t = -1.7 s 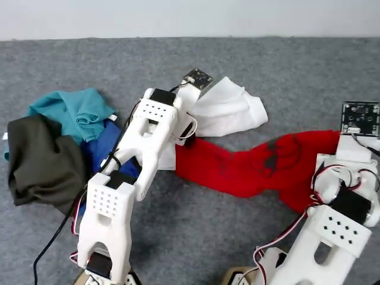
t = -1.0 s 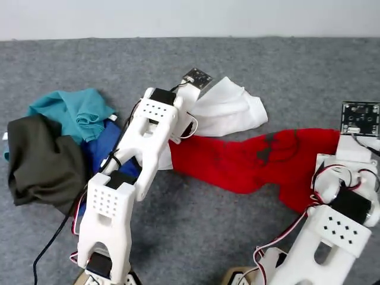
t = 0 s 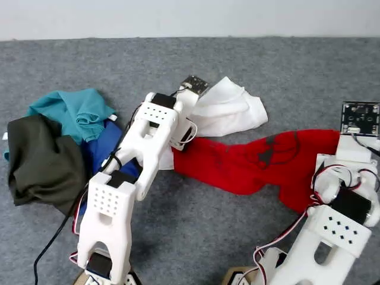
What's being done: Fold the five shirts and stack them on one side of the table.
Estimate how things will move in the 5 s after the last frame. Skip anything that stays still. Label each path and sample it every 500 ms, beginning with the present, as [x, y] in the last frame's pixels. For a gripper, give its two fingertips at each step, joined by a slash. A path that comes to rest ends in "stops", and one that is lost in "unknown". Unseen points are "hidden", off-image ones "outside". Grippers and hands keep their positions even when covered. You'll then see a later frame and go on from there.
red shirt: [268, 165] [268, 159] [267, 153] [267, 151] [256, 180] [250, 187] [252, 182] stops
left gripper: [177, 148]/[183, 150] [173, 134]/[178, 135] [169, 119]/[174, 120] [148, 122]/[152, 124] [141, 159]/[145, 161] [152, 170]/[157, 171] [160, 158]/[165, 159] [162, 149]/[170, 149] [153, 137]/[164, 138] [153, 129]/[166, 132] [134, 107]/[146, 109]
right gripper: [330, 173]/[335, 174] [331, 171]/[337, 172] [332, 169]/[338, 170] [341, 166]/[346, 167] [330, 180]/[335, 181] [317, 174]/[323, 174] [310, 163]/[315, 164] [306, 158]/[314, 158] [309, 156]/[319, 156] [307, 155]/[317, 155] [303, 157]/[314, 157]

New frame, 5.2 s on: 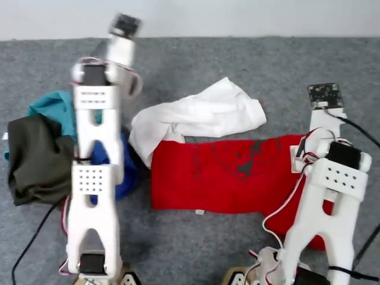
white shirt: [197, 119] [197, 119] [197, 119] [195, 118] [116, 87] [72, 82] [61, 96] [57, 101] stops
left gripper: [120, 94]/[131, 95] [123, 98]/[138, 99] [140, 138]/[163, 141] [143, 129]/[148, 130] [72, 80]/[78, 80] [33, 78]/[40, 75] [5, 88]/[15, 80] [90, 85]/[115, 83] [157, 140]/[185, 145] [166, 161]/[195, 169] [166, 163]/[195, 170]
right gripper: [302, 159]/[313, 159] [302, 159]/[313, 159] [302, 159]/[313, 159] [302, 159]/[313, 159] [302, 159]/[313, 159] [297, 167]/[308, 167] [292, 175]/[304, 175] [308, 185]/[319, 186] [313, 189]/[323, 191] [316, 194]/[325, 196] [326, 199]/[336, 200]

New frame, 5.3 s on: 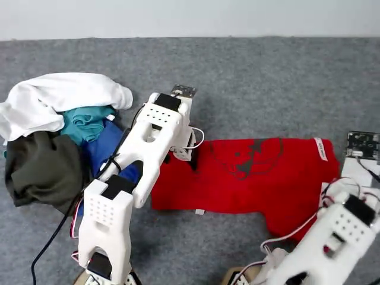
left gripper: [166, 163]/[195, 170] [166, 163]/[195, 170] [166, 164]/[194, 172] [165, 166]/[193, 174] [165, 167]/[192, 175] [164, 170]/[191, 178] [163, 172]/[190, 182] stops
right gripper: [330, 199]/[341, 201] [310, 219]/[322, 220] [303, 232]/[315, 234] [309, 235]/[322, 238] [309, 236]/[321, 235] [311, 240]/[322, 231] [314, 243]/[322, 228] [310, 245]/[317, 232] [311, 244]/[314, 238] [314, 235]/[316, 231] [316, 216]/[317, 211]

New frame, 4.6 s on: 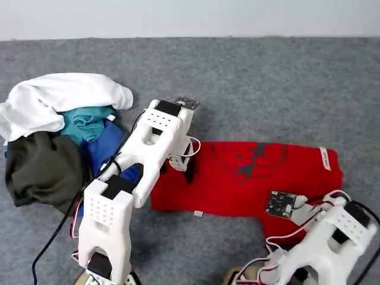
red shirt: [254, 185] [253, 183] [249, 180] [248, 178] stops
left gripper: [163, 173]/[189, 182] [163, 173]/[189, 182] [163, 173]/[189, 182] [162, 175]/[189, 185] [164, 173]/[191, 184] [170, 164]/[197, 175] [176, 155]/[203, 166] [178, 152]/[205, 164] [178, 154]/[205, 165] [178, 155]/[204, 167] [171, 153]/[198, 164]
right gripper: [314, 233]/[316, 229] [316, 211]/[317, 207] [315, 179]/[315, 174] [313, 164]/[313, 159] [311, 158]/[312, 152] [308, 167]/[313, 159] [305, 177]/[313, 165] [300, 181]/[310, 169] [293, 182]/[305, 171] [286, 184]/[299, 173] [277, 184]/[292, 175]

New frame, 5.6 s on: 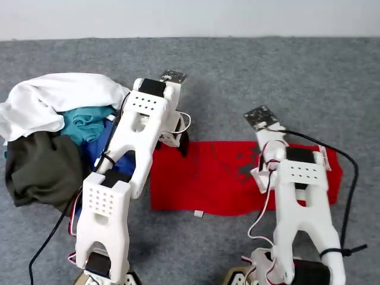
red shirt: [246, 177] [246, 177] [246, 177] [246, 177] [246, 177] [246, 177] [246, 177] [245, 177] [226, 172] [211, 169] [224, 169]
left gripper: [157, 148]/[185, 157] [154, 163]/[181, 172] [154, 165]/[180, 174] [154, 164]/[181, 172] [156, 156]/[183, 164] [135, 162]/[163, 167] [137, 173]/[164, 179] [154, 173]/[165, 176] [142, 164]/[147, 165] [135, 153]/[140, 154] [178, 154]/[183, 156]
right gripper: [266, 184]/[281, 177] [281, 189]/[296, 182] [278, 194]/[293, 186] [275, 189]/[291, 182] [272, 190]/[287, 183] [280, 192]/[296, 185] [281, 192]/[297, 185] [281, 192]/[297, 185] [281, 192]/[297, 185] [293, 189]/[309, 184] [317, 195]/[332, 194]

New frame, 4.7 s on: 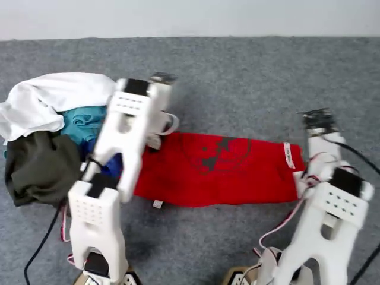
red shirt: [214, 169] [229, 170] [241, 170] [249, 170] [255, 171] [259, 172] stops
left gripper: [147, 151]/[153, 153] [194, 153]/[199, 155] [231, 154]/[236, 157] [254, 167]/[258, 171] [271, 172]/[275, 175] [282, 172]/[286, 176] [284, 171]/[289, 175] [292, 161]/[305, 171] [266, 147]/[284, 158] [215, 140]/[232, 146] [211, 145]/[228, 151]
right gripper: [305, 187]/[321, 184] [321, 202]/[336, 202] [328, 216]/[343, 219] [329, 217]/[344, 220] [334, 221]/[349, 224] stops

